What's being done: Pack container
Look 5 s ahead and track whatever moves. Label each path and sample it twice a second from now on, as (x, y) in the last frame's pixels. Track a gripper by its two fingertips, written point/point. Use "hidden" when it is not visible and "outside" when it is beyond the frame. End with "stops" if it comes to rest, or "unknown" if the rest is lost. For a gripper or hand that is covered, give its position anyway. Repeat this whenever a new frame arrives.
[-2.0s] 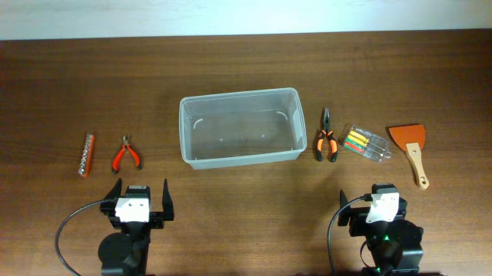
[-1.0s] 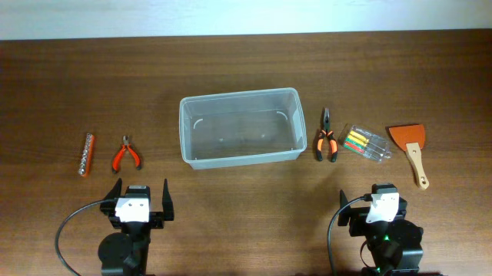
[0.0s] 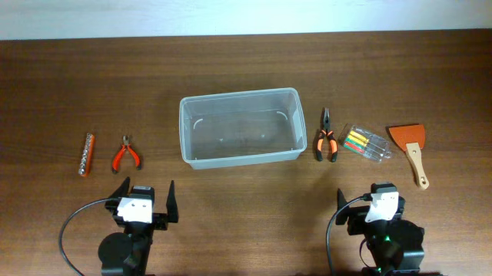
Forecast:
robot's left gripper: (130, 179)/(171, 182) (117, 153)/(161, 153) (115, 113)/(156, 111) (118, 118)/(158, 115) stops
robot's right gripper: (339, 190)/(377, 186) (337, 180)/(376, 171) (350, 139)/(392, 138) (404, 136)/(444, 148) (395, 160)/(432, 166) (400, 151)/(436, 152) (394, 154)/(426, 154) (399, 154)/(420, 155) (402, 156)/(416, 156) stops

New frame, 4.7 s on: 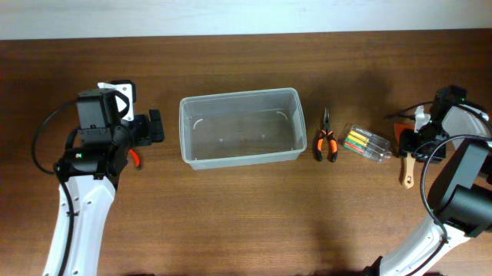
orange scraper with wooden handle: (411, 153) (411, 153) (411, 152) (433, 121) (437, 113) (363, 67) (257, 92) (255, 107) (252, 115) (251, 120) (249, 124)
robot's right gripper: (398, 156)/(418, 160) (400, 151)/(416, 156) (402, 154)/(413, 157) (424, 124)/(434, 127) (429, 113)/(439, 116) (342, 63)/(350, 60) (258, 97)/(262, 91) (257, 109)/(259, 102) (256, 125)/(260, 92) (320, 69)/(354, 46) (366, 111)/(398, 97)

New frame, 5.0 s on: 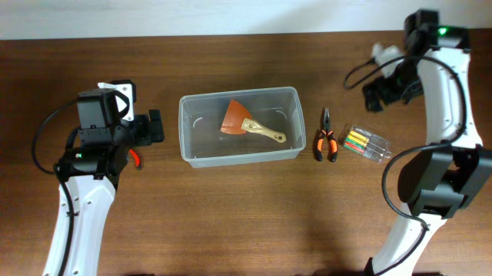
clear case of coloured screwdrivers: (366, 143) (366, 143) (366, 143) (367, 144) (367, 146) (372, 124) (375, 97) hidden (224, 135) (218, 135) (215, 136)
robot's right gripper: (366, 111)/(398, 97) (359, 143)/(380, 122) (356, 153)/(375, 132) (357, 151)/(373, 136) (358, 150)/(373, 142) (366, 133)/(383, 126) (326, 80)/(344, 68) (224, 109)/(232, 91) (219, 142)/(219, 117) (250, 89)/(270, 57) (344, 91)/(369, 92)

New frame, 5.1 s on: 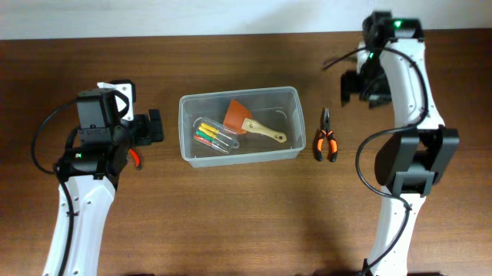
orange and black long-nose pliers: (326, 137) (326, 137) (326, 137) (326, 137) (326, 137) (326, 137) (326, 137) (327, 137) (329, 135) (328, 116) (326, 81)
robot's right gripper: (342, 105)/(366, 107) (334, 137)/(356, 138) (331, 144)/(350, 143) (339, 122)/(361, 120) (329, 133)/(352, 132) (328, 141)/(350, 140) (327, 145)/(346, 145) (332, 146)/(342, 146) (337, 147)/(339, 147) (342, 151)/(342, 151) (347, 93)/(348, 92)

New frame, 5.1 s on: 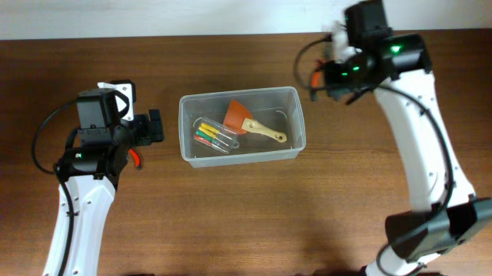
orange and black long-nose pliers: (325, 74) (246, 120) (252, 141) (253, 146) stops
small red cutting pliers: (126, 154) (126, 154) (126, 154) (126, 154) (126, 154) (126, 154) (126, 154) (126, 154) (129, 153) (129, 153) (118, 113)
robot's left gripper: (118, 118)/(158, 115) (118, 118)/(158, 115) (118, 118)/(158, 115) (118, 118)/(158, 115) (122, 119)/(161, 117) (115, 157)/(148, 150) (128, 159)/(152, 146) (130, 155)/(152, 141) (134, 155)/(145, 148) (138, 154)/(140, 153) (133, 133)/(135, 132)
robot's right gripper: (333, 81)/(333, 80) (256, 108)/(256, 108) (264, 135)/(264, 133) (263, 122)/(272, 89) (376, 65)/(416, 67) (401, 69)/(439, 80) stops

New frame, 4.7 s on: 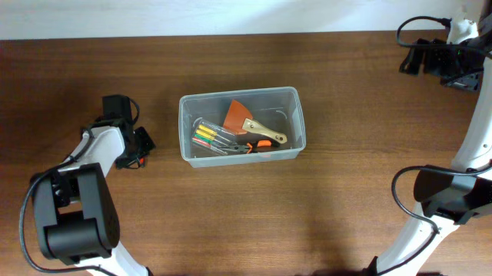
small red cutting pliers: (129, 153) (110, 87) hidden (239, 136) stops
orange socket rail: hidden hidden (86, 154) (86, 154) (86, 154) (86, 154) (86, 154) (89, 154) (91, 154) (116, 149) (174, 135)
robot's left gripper: (138, 154)/(140, 152) (131, 84)/(133, 84) (227, 112)/(228, 114) (227, 125)/(236, 142) (170, 92)/(196, 113) (83, 117)/(115, 120) (74, 149)/(103, 148) (80, 156)/(104, 155) (88, 156)/(98, 155) (92, 158)/(95, 157) (125, 90)/(127, 91)

